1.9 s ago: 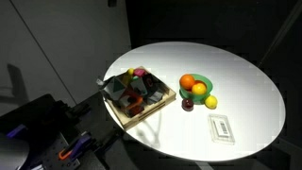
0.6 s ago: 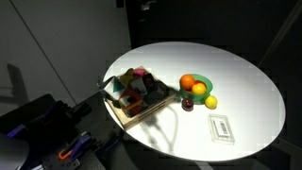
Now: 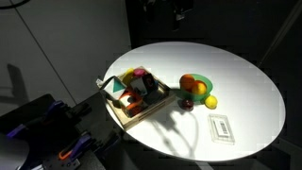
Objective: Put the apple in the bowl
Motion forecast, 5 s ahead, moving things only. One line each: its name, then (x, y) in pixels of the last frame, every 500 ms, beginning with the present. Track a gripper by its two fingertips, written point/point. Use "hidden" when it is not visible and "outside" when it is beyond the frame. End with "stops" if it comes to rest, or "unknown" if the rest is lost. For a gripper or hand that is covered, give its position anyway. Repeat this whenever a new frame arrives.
gripper: (174, 31)/(151, 23) (191, 35)/(166, 29) (191, 35)/(166, 29) (195, 55)/(172, 46) (202, 77)/(179, 65) (202, 96)/(181, 83) (205, 106)/(183, 94) (206, 106)/(185, 94) (205, 107)/(184, 95) (202, 108)/(182, 98) (201, 107)/(181, 98)

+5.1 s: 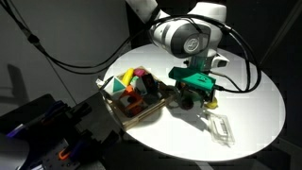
dark red apple: (187, 104) (187, 104) (187, 104) (187, 104) (188, 104) (189, 104) (190, 103) (192, 96) (195, 87) (197, 80) (199, 74)
gripper: (201, 107)/(182, 98) (202, 106)/(183, 98) (200, 106)/(181, 99) (199, 107)/(180, 101) (194, 107)/(182, 103) (194, 109)/(182, 105) (196, 108)/(183, 103) (199, 100)/(186, 96) (202, 91)/(188, 87) (203, 81)/(189, 78) (206, 77)/(192, 74)

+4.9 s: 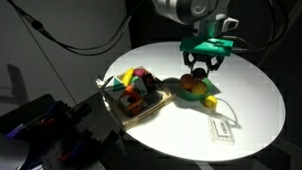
dark red apple: (199, 74) (200, 76) (202, 78) (204, 78) stops
gripper: (206, 77)/(192, 74) (207, 80)/(193, 78) (209, 81)/(195, 78) (213, 82)/(192, 77) (210, 84)/(190, 79) (205, 90)/(185, 83) (195, 96)/(177, 87) (187, 98)/(169, 86) (178, 97)/(160, 85) (170, 96)/(153, 84) (165, 93)/(149, 81)

